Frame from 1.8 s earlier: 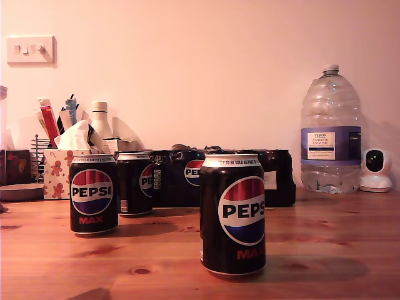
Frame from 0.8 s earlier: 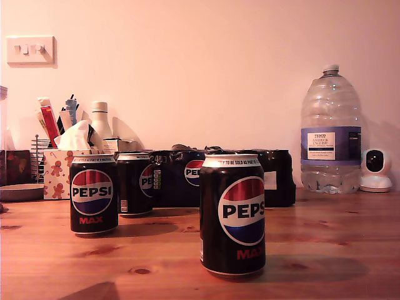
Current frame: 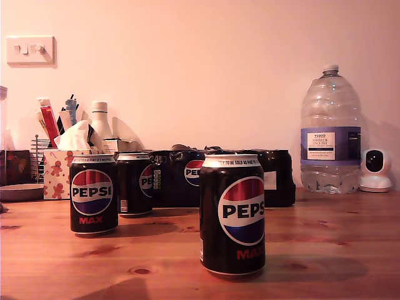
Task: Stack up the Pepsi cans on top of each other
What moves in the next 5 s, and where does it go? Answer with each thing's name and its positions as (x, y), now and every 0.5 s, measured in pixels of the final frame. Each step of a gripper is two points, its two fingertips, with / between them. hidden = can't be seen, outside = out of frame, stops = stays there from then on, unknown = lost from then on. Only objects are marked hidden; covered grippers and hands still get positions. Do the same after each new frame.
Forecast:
black Pepsi Max can: (94, 195) (94, 195) (94, 195) (94, 195) (94, 195) (94, 195) (94, 195) (95, 194) (96, 194) (105, 178) (115, 157)
black robot gripper: outside outside (39, 77)/(0, 76) (64, 94)/(23, 97) (85, 127)/(43, 129) (93, 162)/(52, 161) (102, 189)/(62, 186) (113, 189)/(78, 186) (120, 188)/(91, 186) (131, 175)/(102, 174) (143, 155)/(112, 156)

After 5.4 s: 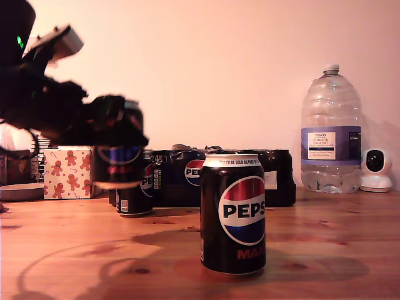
black Pepsi Max can: (119, 144) (126, 101) (129, 61) (140, 55) (168, 65) (207, 84) (226, 88) (233, 90) (232, 93) stops
black robot gripper: (148, 142)/(115, 145) (157, 96)/(120, 106) (161, 53)/(123, 72) (174, 42)/(134, 66) (203, 52)/(160, 75) (243, 77)/(198, 94) (263, 85)/(216, 100) (271, 88)/(223, 102) (269, 91)/(222, 103) stops

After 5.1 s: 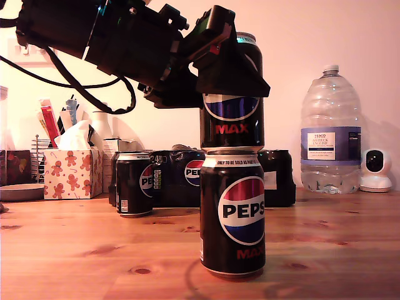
black robot gripper: (269, 92)/(222, 105) (269, 94)/(221, 106) (268, 94)/(216, 107) (266, 46)/(213, 68) (266, 0)/(211, 19) (168, 6)/(134, 22) (129, 37)/(107, 43) (122, 46)/(92, 48) (121, 82)/(88, 85) (119, 119)/(85, 122) (118, 156)/(81, 159)

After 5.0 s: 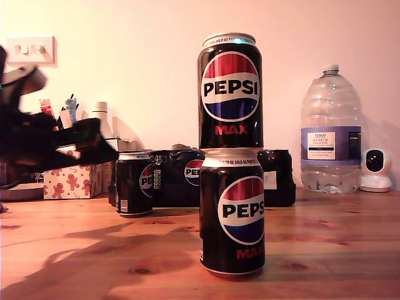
black Pepsi Max can: (134, 184) (134, 184) (134, 184) (135, 184) (138, 184) (142, 184) (145, 136) (141, 82) (141, 33) (167, 22) (184, 16)
black robot gripper: (118, 156)/(81, 159) (134, 167)/(99, 167) (148, 178)/(115, 175) (153, 182)/(125, 179) (156, 186)/(130, 183) (159, 190)/(134, 186) (160, 143)/(136, 142) (157, 83)/(133, 90) (159, 24)/(135, 40) (190, 5)/(161, 25) (208, 0)/(177, 14)

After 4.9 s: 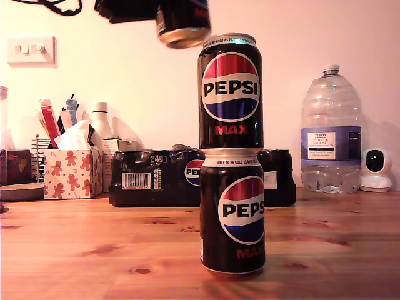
black Pepsi Max can: (182, 17) (188, 9) (200, 8) (214, 9) (223, 10) (227, 13) stops
black robot gripper: (207, 0)/(176, 16) (212, 0)/(180, 3) (226, 0)/(190, 0) (243, 0)/(201, 0) (256, 0)/(210, 7) (262, 0)/(214, 15) (264, 0)/(216, 16) stops

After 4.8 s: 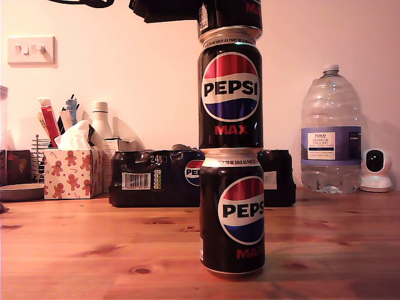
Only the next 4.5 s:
black robot gripper: (265, 0)/(217, 17) (266, 0)/(215, 19) outside outside outside outside outside (67, 9)/(41, 11) outside outside

